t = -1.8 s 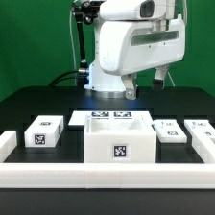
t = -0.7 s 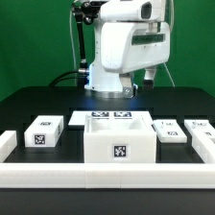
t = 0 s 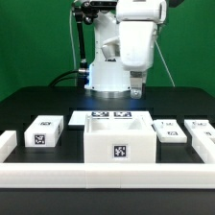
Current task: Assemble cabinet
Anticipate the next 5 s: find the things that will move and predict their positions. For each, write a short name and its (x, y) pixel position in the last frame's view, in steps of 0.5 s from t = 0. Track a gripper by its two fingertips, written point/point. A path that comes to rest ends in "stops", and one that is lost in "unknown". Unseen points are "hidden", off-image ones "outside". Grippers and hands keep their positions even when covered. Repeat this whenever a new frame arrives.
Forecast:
white open cabinet body: (120, 140) (120, 140) (120, 140) (120, 140) (120, 141) (119, 141) (120, 142) (133, 144) (153, 146) (167, 148) (172, 148)
gripper: (136, 97)/(138, 93) (138, 102)/(129, 98) (137, 107)/(133, 101) (126, 124)/(123, 115) (127, 128)/(125, 122) (126, 127)/(125, 123) (126, 125)/(125, 125) (132, 126)/(132, 125) (155, 130)/(155, 130) (170, 132)/(170, 131) (176, 132)/(175, 132)

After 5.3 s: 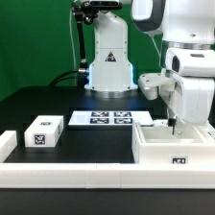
gripper: (177, 135)/(173, 130) (179, 139)/(170, 127) (179, 139)/(170, 127) (178, 116)/(175, 107) (179, 107)/(184, 101) (200, 106)/(193, 100) (203, 108)/(191, 101) (208, 121)/(199, 111) (207, 132)/(198, 121) (205, 131)/(200, 124) (203, 128)/(202, 127)

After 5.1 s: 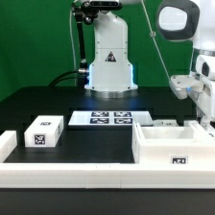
white cabinet door panel: (204, 132) (191, 117) (175, 107) (169, 106) (171, 109) (172, 111) (171, 113) (173, 114) (176, 117) (179, 120) (181, 123)
gripper: (203, 128)/(202, 127) (188, 110)/(188, 109) (175, 102)/(174, 102) (167, 101)/(167, 100) (169, 104)/(168, 103) (171, 106)/(170, 105) (169, 107)/(169, 106) (173, 109)/(172, 108) (174, 111)/(174, 110) (174, 114)/(173, 112) (180, 117)/(180, 116)

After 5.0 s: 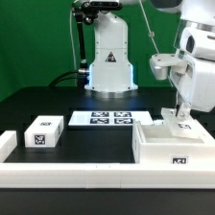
white cabinet door panel: (181, 123) (184, 128) (186, 132) (187, 136) stops
gripper: (180, 117)/(180, 116) (184, 122)/(183, 120) (186, 127)/(185, 126) (187, 128)/(186, 127) (186, 122)/(182, 113) (190, 115)/(182, 101) (188, 115)/(181, 101) (181, 111)/(175, 97) (188, 110)/(182, 97) (193, 108)/(186, 97) (179, 104)/(172, 93)

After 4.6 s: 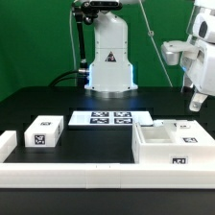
white cabinet door panel: (170, 131) (170, 131) (170, 131) (170, 131) (170, 131) (170, 131) (170, 131) (170, 131) (170, 131) (169, 131) (165, 127)
gripper: (193, 109)/(186, 97) (172, 105)/(165, 94) (168, 107)/(162, 95) (187, 112)/(179, 103) (187, 113)/(179, 104) (201, 111)/(190, 106) (185, 120)/(177, 110) (175, 128)/(168, 117) (175, 128)/(170, 121) (173, 125)/(172, 124) (172, 125)/(171, 124)

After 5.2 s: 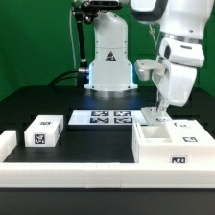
white cabinet door panel: (158, 118) (151, 111) (144, 107) (145, 108) (143, 110) (137, 112) (132, 110) (140, 109) (142, 109) (144, 110) (147, 112)
gripper: (164, 116)/(163, 115) (154, 104)/(154, 103) (148, 101)/(148, 100) (148, 102)/(148, 101) (148, 103)/(147, 102) (137, 103)/(136, 102) (132, 103)/(132, 101) (143, 101)/(143, 100) (143, 102)/(143, 101) (144, 102)/(143, 101) (148, 105)/(148, 105)

